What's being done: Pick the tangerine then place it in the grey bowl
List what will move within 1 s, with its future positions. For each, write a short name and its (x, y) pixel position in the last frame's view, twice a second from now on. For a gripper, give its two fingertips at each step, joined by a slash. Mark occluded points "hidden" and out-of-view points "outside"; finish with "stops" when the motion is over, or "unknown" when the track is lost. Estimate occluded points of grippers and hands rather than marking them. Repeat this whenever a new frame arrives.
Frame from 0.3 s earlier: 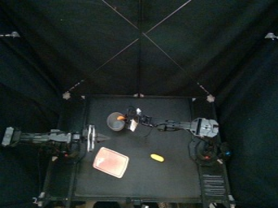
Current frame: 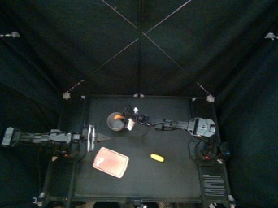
orange tangerine slice: (119, 117) (116, 125) (118, 125)
right gripper: (119, 115)/(118, 119) (121, 115)/(118, 122) (137, 122)/(136, 128)

